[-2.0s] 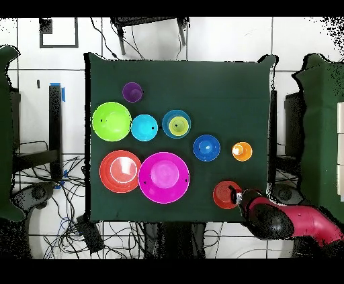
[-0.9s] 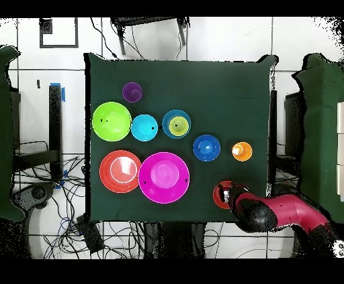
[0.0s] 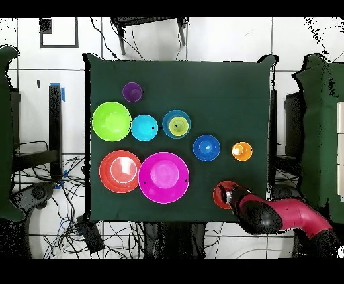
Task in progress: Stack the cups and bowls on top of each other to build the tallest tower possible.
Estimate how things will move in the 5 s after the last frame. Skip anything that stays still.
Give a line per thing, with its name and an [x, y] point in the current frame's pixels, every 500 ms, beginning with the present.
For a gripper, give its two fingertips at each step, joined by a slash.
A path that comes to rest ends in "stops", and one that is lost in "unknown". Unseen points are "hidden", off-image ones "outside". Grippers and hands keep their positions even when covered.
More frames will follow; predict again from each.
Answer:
small red bowl: [227, 195] [227, 195] [227, 195] [227, 195] [227, 195] [227, 195] [227, 195] [226, 195] [217, 189] stops
gripper: [221, 186]/[230, 185] [229, 185]/[238, 184] [228, 184]/[238, 182] [225, 184]/[234, 182] [226, 185]/[235, 183] [229, 186]/[238, 184] [229, 186]/[238, 185] [224, 184]/[233, 182] [224, 182]/[225, 182] stops

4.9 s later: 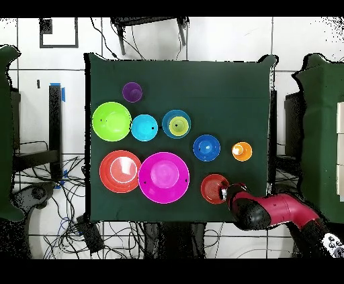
small red bowl: [216, 189] [211, 182] [214, 185] [215, 183] [205, 177] [195, 174] [194, 172] [192, 170] [185, 164] [179, 161] [177, 158]
gripper: [224, 182]/[225, 182] [222, 181]/[222, 181] [226, 183]/[226, 183] [231, 181]/[231, 181] [222, 175]/[222, 175] [210, 170]/[210, 170] [208, 168]/[208, 168] [208, 166]/[208, 166] [200, 160]/[200, 160] [194, 157]/[194, 157] [193, 155]/[193, 155]

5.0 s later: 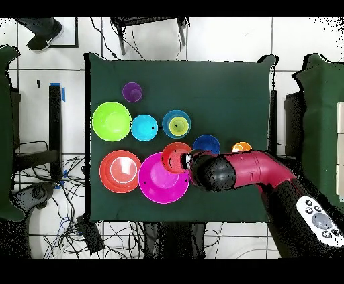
small red bowl: [177, 158] [172, 148] [171, 139] [173, 137] [170, 136] [170, 137] [171, 135] [173, 132] [175, 129] [174, 128] [172, 131]
gripper: [193, 154]/[193, 154] [189, 145]/[189, 145] [188, 135]/[188, 135] [189, 133]/[189, 133] [185, 133]/[185, 133] [185, 134]/[185, 134] [186, 133]/[186, 133] [190, 129]/[190, 129] [192, 125]/[192, 125] [189, 125]/[189, 125] [187, 129]/[187, 129]

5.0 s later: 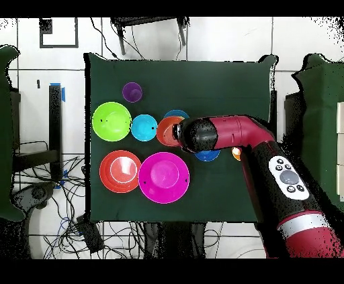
small red bowl: [172, 131] [173, 132] [173, 132] [174, 130] [176, 127] [175, 125] [173, 122] [172, 120] [172, 121] [174, 121] [174, 117]
gripper: [187, 129]/[187, 129] [188, 130]/[188, 130] [189, 130]/[189, 130] [190, 128]/[190, 128] [193, 125]/[193, 125] [191, 123]/[191, 123] [188, 119]/[188, 119] [188, 117]/[188, 117] [188, 119]/[188, 119] [189, 120]/[189, 120] [190, 116]/[190, 116]

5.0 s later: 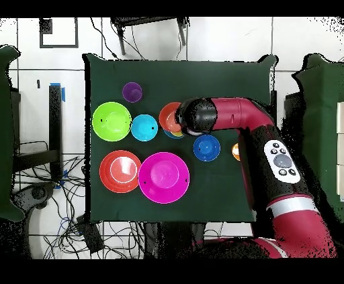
small red bowl: [174, 117] [173, 117] [173, 116] [176, 113] [178, 108] [180, 108] [178, 114] [177, 120] stops
gripper: [190, 115]/[190, 115] [189, 115]/[189, 115] [189, 115]/[189, 115] [193, 110]/[193, 110] [197, 105]/[197, 105] [197, 105]/[197, 105] [194, 115]/[194, 115] [193, 119]/[193, 119] stops

